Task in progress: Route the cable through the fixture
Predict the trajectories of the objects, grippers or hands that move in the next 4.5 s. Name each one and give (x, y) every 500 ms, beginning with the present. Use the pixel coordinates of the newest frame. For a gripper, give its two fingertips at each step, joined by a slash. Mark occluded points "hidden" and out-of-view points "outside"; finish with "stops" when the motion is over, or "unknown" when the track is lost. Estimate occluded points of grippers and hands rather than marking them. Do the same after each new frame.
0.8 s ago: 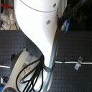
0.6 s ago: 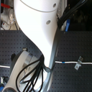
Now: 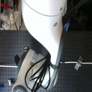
white cable: (46, 64) (46, 62) (46, 61) (46, 60) (46, 60) (46, 59) (46, 58) stops
robot gripper: (34, 64)/(34, 66) (35, 61)/(35, 63) (32, 59)/(32, 61) (30, 59)/(30, 61) (29, 59)/(29, 62) (29, 59)/(29, 61) (25, 57)/(26, 60) (26, 58)/(26, 60) (26, 59)/(26, 61) (27, 60)/(26, 62)

